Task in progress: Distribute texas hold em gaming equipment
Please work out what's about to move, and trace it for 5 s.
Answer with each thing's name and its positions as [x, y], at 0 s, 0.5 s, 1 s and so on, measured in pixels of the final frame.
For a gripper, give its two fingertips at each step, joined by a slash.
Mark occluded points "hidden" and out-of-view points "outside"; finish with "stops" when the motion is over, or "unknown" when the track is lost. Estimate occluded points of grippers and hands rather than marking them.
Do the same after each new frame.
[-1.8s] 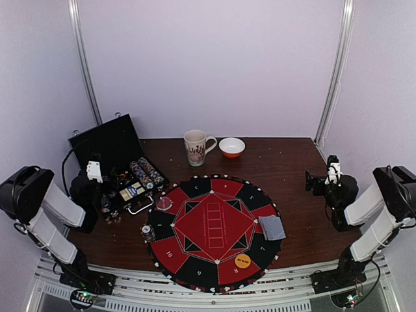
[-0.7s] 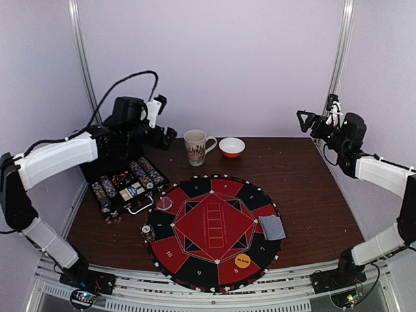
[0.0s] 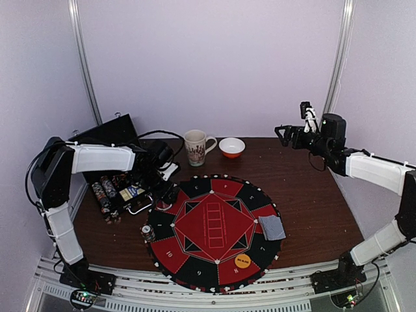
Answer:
clear round dealer button: [164, 203] [164, 203] [171, 209] [178, 215] [179, 216] [179, 216] hidden [187, 175] [198, 175] [214, 175] [241, 183]
left gripper: [164, 204]/[177, 193] [161, 208]/[174, 201] [168, 213]/[179, 207] [175, 219]/[186, 212] [176, 221]/[187, 214] [176, 220]/[187, 214] [177, 195]/[189, 188] [181, 184]/[190, 177] [181, 186]/[190, 177] [180, 194]/[191, 182] [179, 196]/[192, 183]
right gripper: [283, 144]/[275, 128] [283, 146]/[274, 130] [282, 145]/[273, 129] [280, 145]/[270, 128] [276, 145]/[266, 128] [265, 147]/[254, 132] [226, 159]/[221, 152] [197, 169]/[195, 164] [201, 172]/[200, 168] [218, 173]/[217, 169] [246, 181]/[244, 177]

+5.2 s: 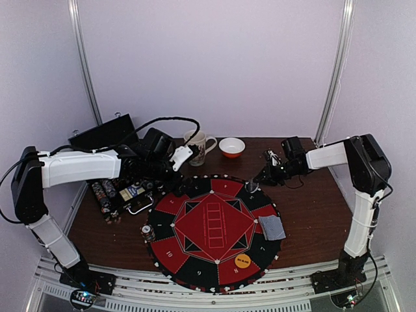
stack of black-and-white poker chips: [148, 231] [148, 231] [148, 231] [148, 231] [148, 231] [148, 231] [148, 231] [148, 231] [148, 231] [149, 228] [150, 223]
left gripper: [179, 196]/[192, 183] [179, 196]/[192, 183] [178, 197]/[191, 184] [170, 200]/[182, 189] [149, 211]/[162, 198] [146, 231]/[159, 222] [145, 237]/[158, 231] [144, 236]/[156, 232] [144, 235]/[156, 232] [144, 231]/[157, 227] [145, 225]/[157, 221]
right gripper: [255, 184]/[254, 180] [257, 187]/[255, 183] [256, 191]/[253, 186] [261, 172]/[256, 168] [265, 159]/[259, 153] [267, 164]/[260, 158] stops

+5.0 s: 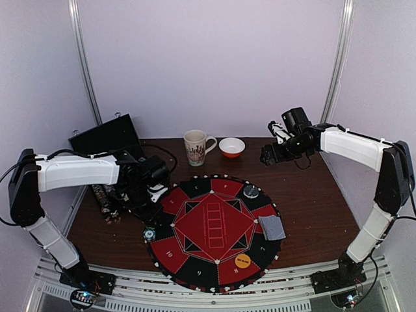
stack of black-and-white poker chips: [150, 222] [155, 217] [160, 209] [165, 201] [166, 201] [166, 201] [166, 201] [166, 201] [166, 201] [166, 202] [160, 211]
left gripper: [145, 224]/[157, 220] [150, 220]/[161, 215] [154, 211]/[166, 208] [160, 203]/[171, 200] [161, 203]/[173, 201] [161, 203]/[173, 201] [161, 203]/[173, 201] [161, 203]/[173, 201] [162, 204]/[173, 201] [162, 206]/[174, 203] [155, 213]/[166, 210]

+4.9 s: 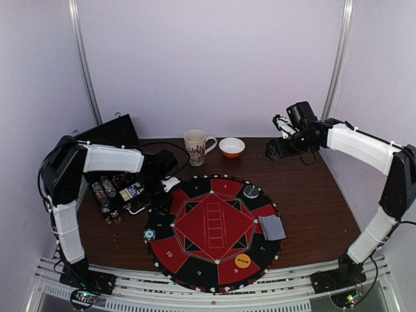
stack of black-and-white poker chips: [161, 209] [156, 215] stops
left gripper: [156, 212]/[168, 209] [151, 218]/[162, 216] [150, 220]/[163, 216] [155, 208]/[170, 203] [157, 207]/[172, 202] [157, 207]/[172, 201] [156, 206]/[171, 199] [156, 202]/[171, 194] [154, 202]/[168, 194] [152, 203]/[166, 194] [155, 205]/[169, 197]
right gripper: [273, 161]/[265, 154] [256, 183]/[248, 174] [251, 240]/[239, 231] [248, 270]/[230, 260] [248, 267]/[233, 259] [247, 262]/[233, 256] [246, 243]/[234, 235] [247, 227]/[237, 220] [231, 249]/[218, 242] [218, 270]/[202, 264] [225, 274]/[209, 268]

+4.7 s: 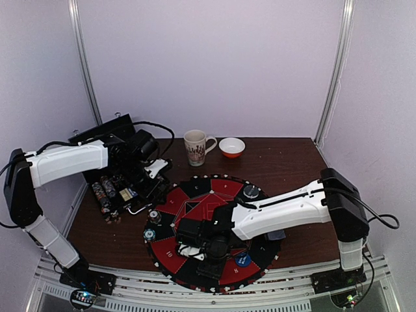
left gripper: [151, 203]/[166, 195] [157, 205]/[171, 198] [162, 208]/[177, 202] [176, 228]/[193, 222] [193, 273]/[213, 270] [196, 272]/[215, 271] [193, 271]/[213, 270] [187, 269]/[206, 268] [181, 267]/[200, 266] [174, 265]/[193, 263] [172, 258]/[190, 256]
right gripper: [216, 278]/[198, 272] [231, 272]/[215, 265] [245, 265]/[231, 257] [247, 265]/[233, 255] [268, 230]/[259, 222] [271, 233]/[261, 224] [272, 233]/[262, 225] [272, 232]/[262, 224] stops

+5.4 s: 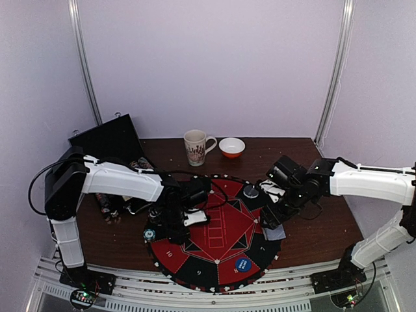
left gripper: [170, 243]/[185, 240] [172, 222]/[185, 218] [173, 207]/[185, 203] [173, 197]/[187, 191] [158, 207]/[172, 199] [151, 219]/[166, 214] [149, 221]/[162, 217] [153, 217]/[165, 214] [166, 208]/[177, 204] [167, 209]/[178, 204] [171, 211]/[182, 205]

